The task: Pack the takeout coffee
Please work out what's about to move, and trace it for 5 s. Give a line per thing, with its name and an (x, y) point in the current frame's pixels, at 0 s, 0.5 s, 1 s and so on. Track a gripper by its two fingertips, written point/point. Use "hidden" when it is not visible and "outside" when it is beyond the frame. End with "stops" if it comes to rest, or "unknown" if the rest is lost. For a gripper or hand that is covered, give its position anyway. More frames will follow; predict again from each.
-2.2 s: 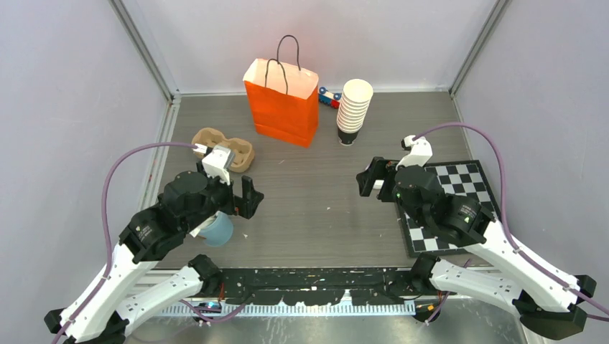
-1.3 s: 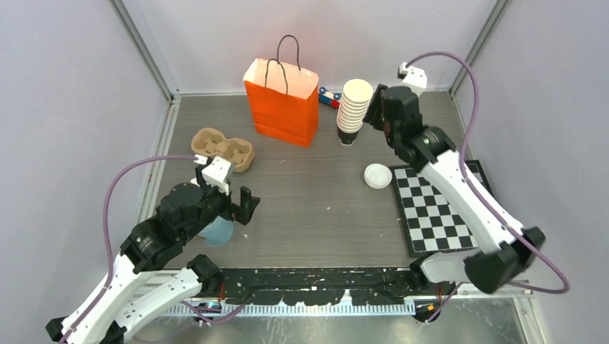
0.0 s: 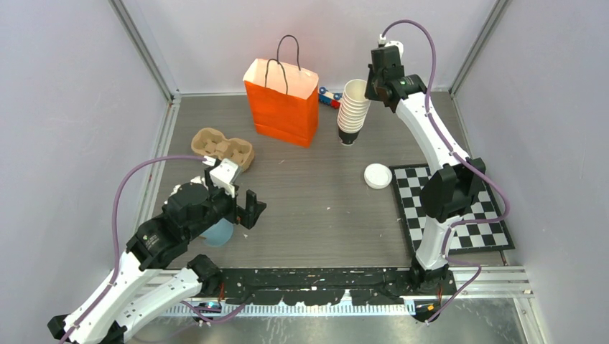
stack of paper cups: (353, 111) (355, 110) (352, 109) (357, 110) (368, 111) stops
white paper cup: (357, 94) (356, 93) (353, 91) (357, 93) (372, 94) (366, 96) (372, 96) (375, 95) (373, 97) stops
robot's right gripper: (372, 92)/(374, 93) (370, 91)/(371, 91) (367, 88)/(368, 88) (371, 89)/(375, 90) (378, 84)/(383, 85) (380, 88)/(389, 89) (381, 84)/(391, 85) (369, 88)/(378, 88) (356, 94)/(365, 92) stops

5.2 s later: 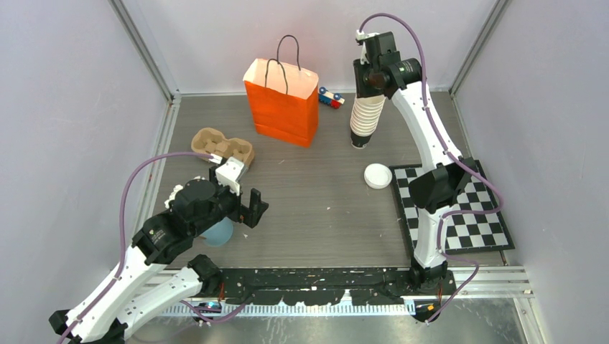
stack of paper cups: (366, 114) (366, 115) (366, 116) (359, 118) (354, 119) stops
white paper cup: (369, 97) (369, 98) (369, 99) (362, 101) (356, 102) (356, 92) hidden (332, 163) hidden hidden (314, 211)
robot's left gripper: (242, 188)/(268, 203) (242, 188)/(269, 203) (243, 188)/(269, 203) (243, 188)/(269, 203) (243, 188)/(269, 203) (243, 188)/(269, 203) (229, 183)/(257, 196) (198, 182)/(230, 189) (196, 183)/(228, 190) (200, 183)/(232, 190) (206, 183)/(237, 192)
robot's right gripper: (357, 93)/(364, 92) (355, 97)/(363, 95) (357, 97)/(359, 97) (352, 94)/(353, 94) (349, 91)/(351, 90) (351, 72)/(353, 72) (334, 114)/(336, 113) (306, 194)/(307, 193) (299, 213)/(302, 209) (311, 191)/(320, 186) (370, 168)/(380, 168)

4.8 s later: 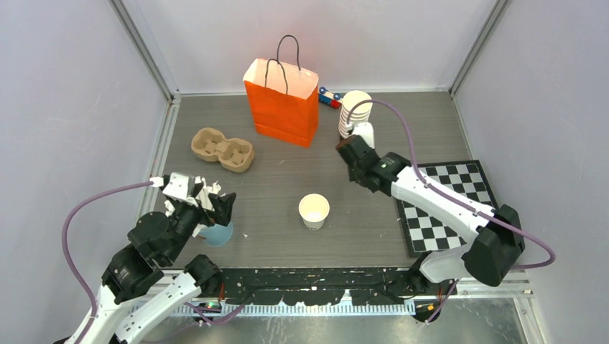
robot's right gripper: (355, 171)/(364, 169) (370, 175)/(379, 174) (370, 170)/(378, 169) (365, 170)/(371, 170) (365, 173)/(368, 172) (372, 169)/(376, 169) (391, 169)/(395, 170) (392, 171)/(396, 173) (392, 174)/(395, 176) (392, 176)/(395, 178) (393, 179)/(393, 179)

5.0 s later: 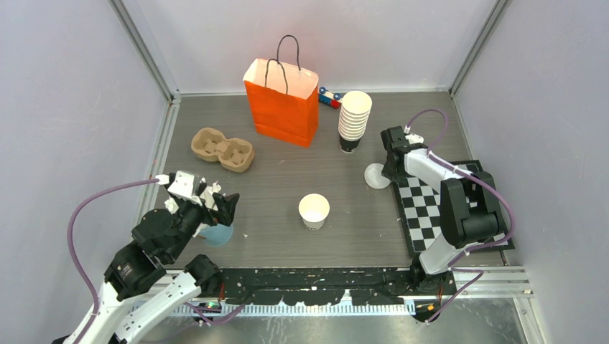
white plastic lid: (378, 176) (378, 176) (378, 176) (378, 176) (376, 176) (374, 176) (370, 174) (362, 171) (356, 170) stops
robot's left gripper: (208, 183)/(239, 192) (208, 183)/(239, 192) (208, 183)/(239, 192) (208, 183)/(239, 192) (209, 183)/(239, 192) (209, 183)/(239, 192) (213, 180)/(244, 189) (234, 176)/(261, 186) (241, 179)/(266, 192) (231, 181)/(257, 196) (231, 182)/(257, 196)
robot's right gripper: (393, 179)/(393, 179) (395, 172)/(395, 172) (390, 180)/(394, 182) (387, 180)/(391, 182) (387, 181)/(390, 183) (389, 182)/(389, 182) (392, 171)/(392, 171) (389, 178)/(389, 178) (357, 174)/(365, 175) (342, 173)/(348, 171) (343, 176)/(345, 175)

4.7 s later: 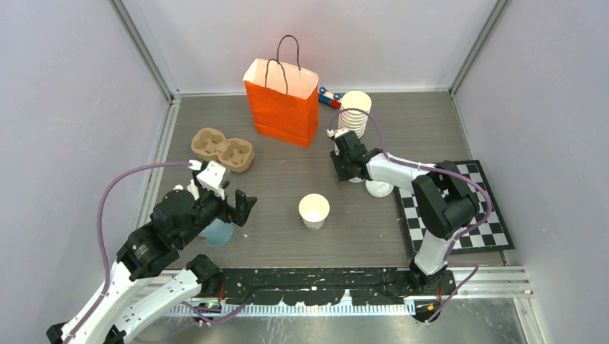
white plastic lid: (355, 170) (356, 172) (337, 175) (319, 186) (315, 178) (314, 179) (313, 181) (313, 181) (313, 181) (311, 182) (316, 187)
robot's left gripper: (231, 182)/(257, 196) (232, 182)/(257, 196) (249, 183)/(270, 203) (281, 180)/(294, 213) (297, 171)/(308, 205) (300, 161)/(312, 196) (307, 165)/(316, 200) (308, 165)/(317, 199) (309, 164)/(318, 197) (308, 168)/(316, 198) (301, 172)/(312, 197)
robot's right gripper: (340, 175)/(345, 173) (344, 175)/(344, 175) (331, 175)/(331, 175) (320, 181)/(320, 181) (319, 173)/(319, 173) (318, 175)/(318, 175) (318, 176)/(318, 177) (317, 177)/(318, 177) (316, 178)/(316, 178) (319, 180)/(320, 181) (346, 181)/(360, 185)

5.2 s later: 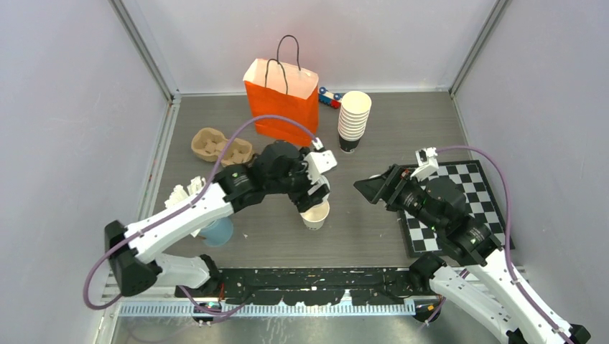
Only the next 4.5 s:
white plastic lid: (319, 189) (313, 197) (310, 203) (311, 206) stops
robot's left gripper: (310, 176)/(321, 199) (308, 185)/(321, 206) (310, 190)/(323, 211) (310, 192)/(323, 215) (311, 188)/(327, 213) (284, 165)/(308, 183) (291, 191)/(308, 197) (292, 197)/(307, 201) (299, 200)/(308, 203) (299, 201)/(311, 204)
robot's right gripper: (355, 183)/(371, 187) (366, 185)/(384, 189) (368, 185)/(387, 189) (368, 186)/(388, 189) (368, 186)/(387, 190) (346, 193)/(362, 195) (323, 204)/(336, 204) stops

